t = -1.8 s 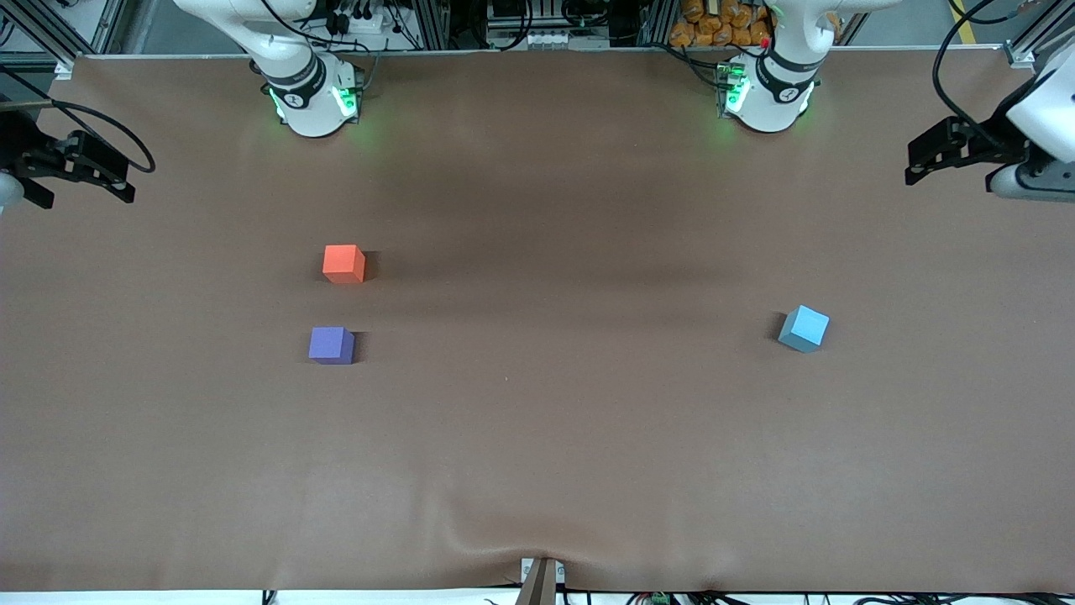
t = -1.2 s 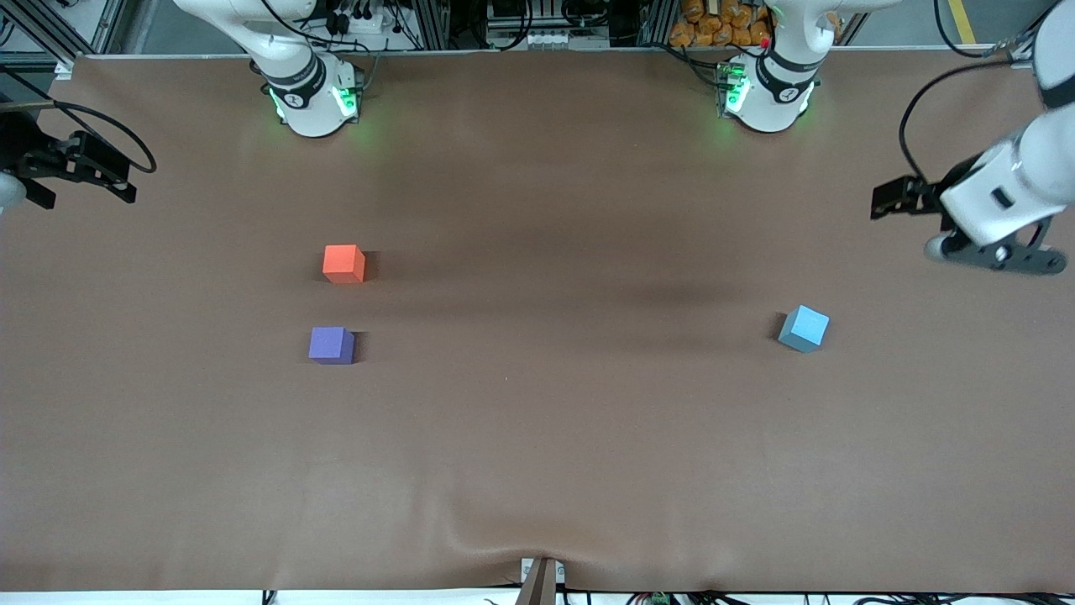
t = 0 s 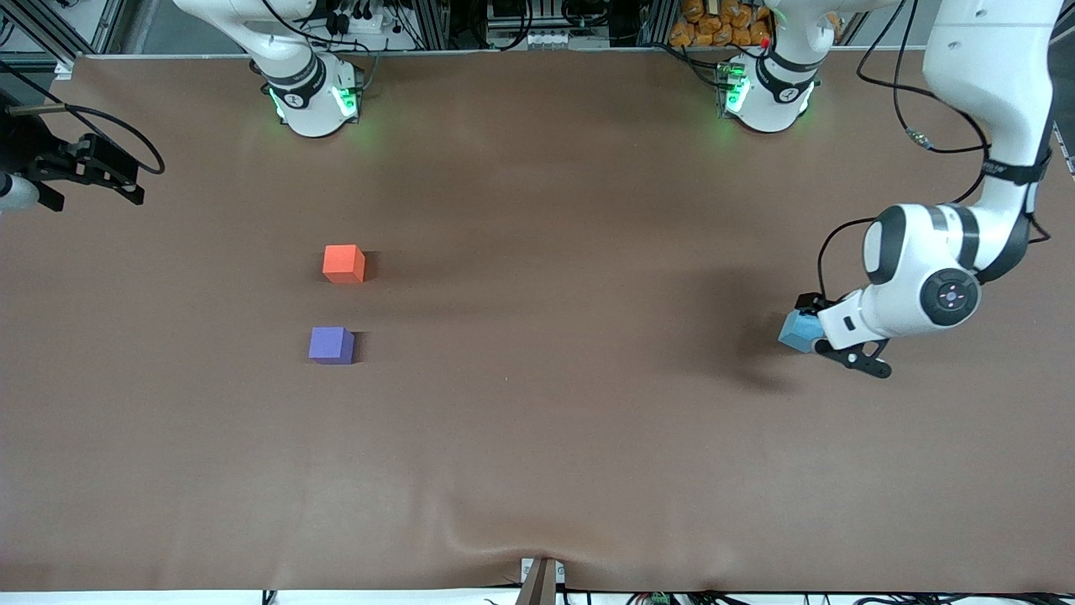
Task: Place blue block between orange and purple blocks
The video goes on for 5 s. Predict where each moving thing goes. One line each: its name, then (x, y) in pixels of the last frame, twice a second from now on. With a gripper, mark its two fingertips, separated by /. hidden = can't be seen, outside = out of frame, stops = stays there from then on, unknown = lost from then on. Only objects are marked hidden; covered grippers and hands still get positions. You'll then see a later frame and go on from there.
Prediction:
light blue block: (803, 328) (803, 328) (808, 333) (813, 338) hidden hidden hidden hidden hidden (531, 252) (531, 252)
robot's left gripper: (804, 312)/(849, 329) (783, 319)/(825, 335) (791, 326)/(816, 336) (791, 323)/(819, 330) (710, 290)/(739, 296) (605, 263)/(632, 265) (529, 255)/(553, 254) (515, 251)/(544, 251) (507, 264)/(552, 262) (593, 289)/(648, 280) (763, 318)/(824, 311)
robot's right gripper: (65, 204)/(139, 198) (68, 205)/(141, 199) (69, 206)/(142, 199) (69, 206)/(142, 200) (69, 206)/(142, 200) (69, 206)/(142, 200) (68, 207)/(141, 201) (69, 208)/(142, 202) (75, 216)/(147, 209) (184, 236)/(248, 229) (364, 245)/(417, 241)

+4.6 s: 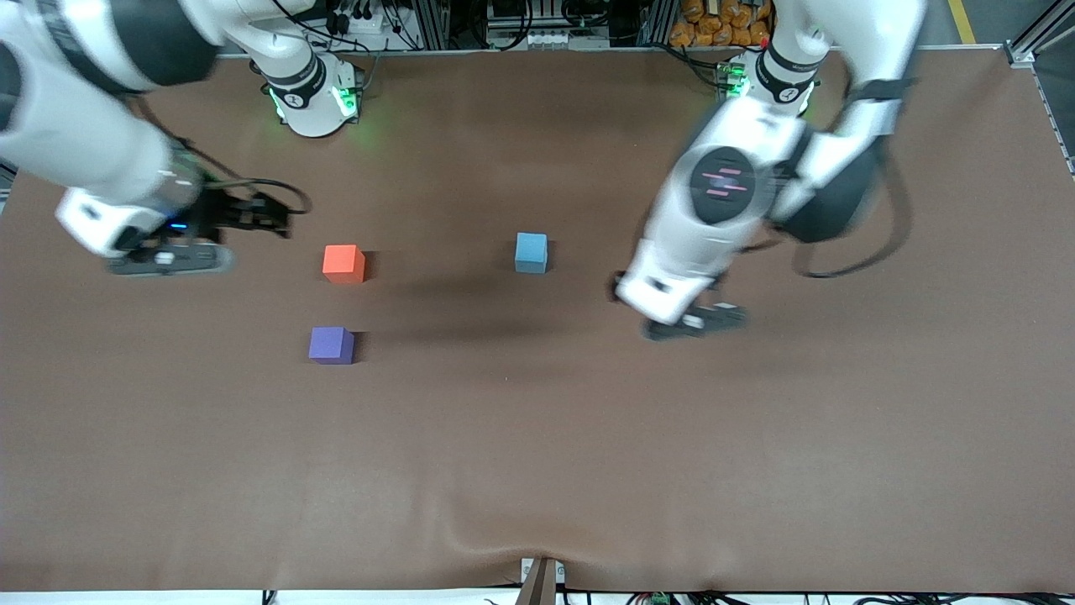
light blue block: (531, 252) (531, 252) (531, 252) (531, 252) (530, 260) (530, 268) (501, 291) (418, 333) (363, 322) (333, 315) (326, 311)
robot's left gripper: (634, 301)/(691, 291) (791, 311)/(853, 306) (851, 267)/(919, 275) (915, 227)/(989, 236) (905, 208)/(980, 213) (918, 202)/(992, 204) stops
robot's right gripper: (228, 237)/(289, 232) (406, 243)/(457, 240) (480, 269)/(525, 267) (505, 249)/(549, 249) (507, 244)/(550, 244) (521, 248)/(546, 248) (499, 277)/(523, 278) (391, 325)/(414, 326) (343, 313)/(366, 312) (314, 308)/(336, 306) (312, 303)/(334, 300)

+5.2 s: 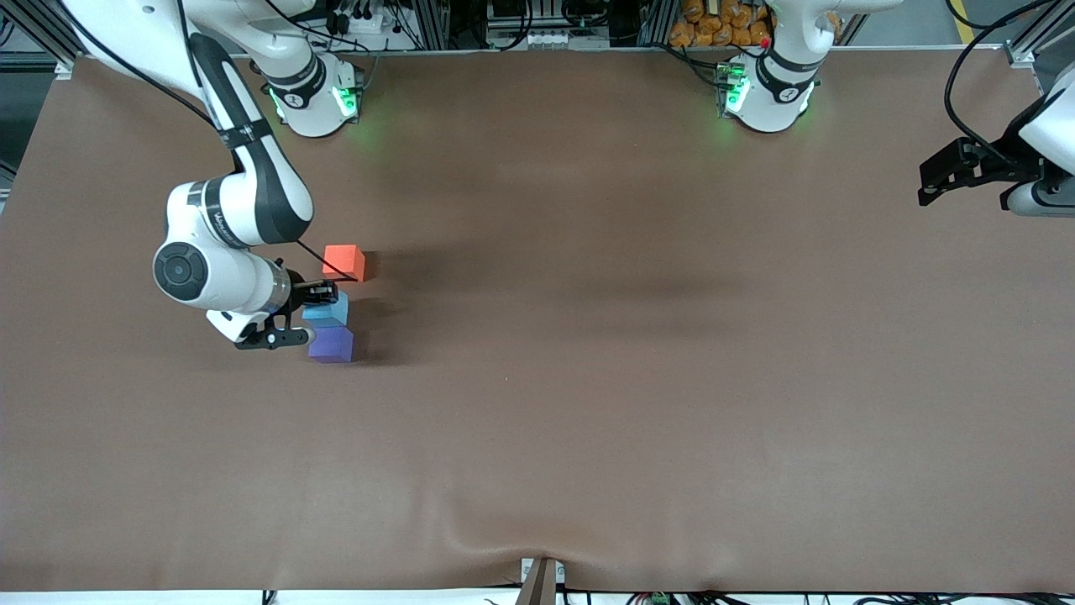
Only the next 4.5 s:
robot's right gripper: (310, 300)/(332, 298) (309, 297)/(331, 295) (314, 298)/(335, 296) (324, 299)/(345, 297) (313, 296)/(346, 293) (243, 324)/(296, 318) (110, 309)/(180, 306) (19, 240)/(96, 246) (44, 187)/(118, 191) (58, 191)/(132, 193)

